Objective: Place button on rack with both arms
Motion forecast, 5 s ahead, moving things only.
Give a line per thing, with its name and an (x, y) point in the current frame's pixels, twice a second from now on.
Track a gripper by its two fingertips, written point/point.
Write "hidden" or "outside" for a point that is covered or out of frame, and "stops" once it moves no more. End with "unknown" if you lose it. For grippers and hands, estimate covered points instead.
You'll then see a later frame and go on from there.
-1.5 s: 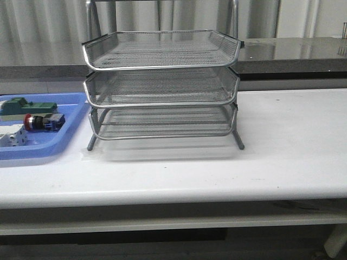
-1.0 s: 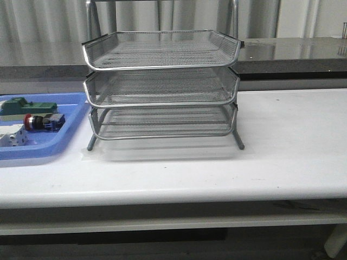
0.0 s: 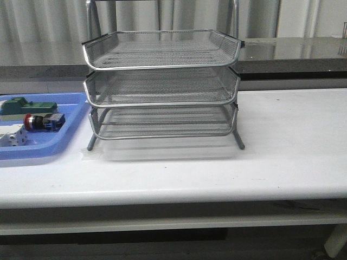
silver wire mesh tray: (162, 85) (162, 85) (162, 85) (162, 85) (162, 85) (162, 85) (162, 85) (162, 85) (160, 87) (158, 97) (160, 110)
robot's right gripper: outside outside outside outside (298, 78)/(324, 97) (246, 71)/(264, 89) (216, 90)/(232, 106) (214, 97)/(223, 105) (214, 103)/(221, 111) (223, 123)/(232, 132) (244, 143)/(254, 153)

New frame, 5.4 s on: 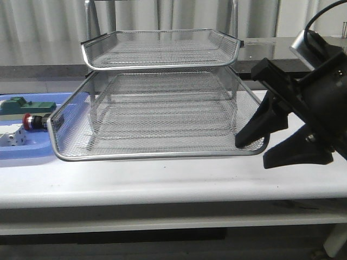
robot's right gripper: (242, 145)/(264, 163) (247, 110)/(276, 133) (340, 123)/outside outside outside outside stops

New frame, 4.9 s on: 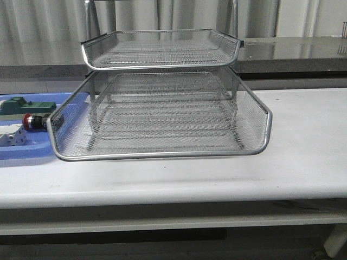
red push button switch: (44, 122) (44, 122) (44, 122) (44, 122) (44, 122) (44, 122) (44, 122) (44, 122) (44, 122) (42, 122) (37, 119)
robot's left gripper: outside outside outside outside/(14, 49) (18, 73)/(34, 89) (32, 89)/(44, 107) (37, 101)/(48, 120) (40, 110)/(50, 129) (42, 111)/(53, 131) (44, 121)/(50, 130) (39, 119)/(43, 127)

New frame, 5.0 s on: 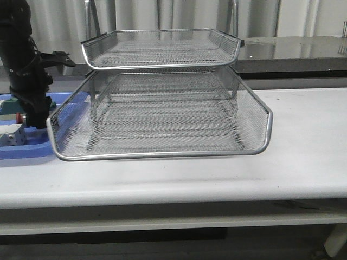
red push button switch: (37, 119) (34, 74) (18, 14) (55, 31) (93, 48) (132, 82) (139, 105) (147, 112) stops
robot's left gripper: (39, 119)/(43, 127) (32, 71)/(39, 77) (8, 9)/(19, 15) outside (78, 18)/(87, 24) (138, 78)/(148, 85) (146, 104)/(156, 112) (143, 102)/(160, 115) (132, 62)/(152, 71) outside outside

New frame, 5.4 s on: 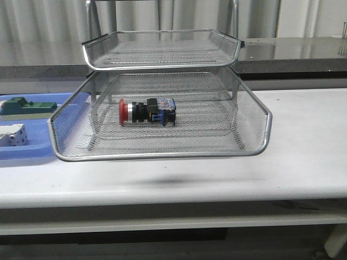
red push button switch: (147, 112) (147, 112) (147, 112) (147, 112) (147, 112) (147, 112) (147, 112) (148, 105) (149, 99) (150, 88) (152, 83)
silver wire mesh tray: (160, 114) (160, 114) (160, 114) (160, 114) (160, 114) (160, 114) (160, 114) (160, 108) (161, 102) (161, 92) (161, 87)
robot's right gripper: outside outside outside outside outside outside (240, 164)/(240, 164) (186, 196)/(186, 196) (157, 181)/(157, 181) (163, 144)/(163, 144) (179, 124)/(179, 124)

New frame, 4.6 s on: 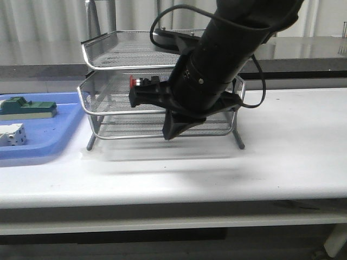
robot's right gripper: (167, 134)/(167, 134) (180, 125)/(180, 125) (195, 103)/(195, 103) (287, 48)/(287, 48) outside outside outside outside outside outside outside

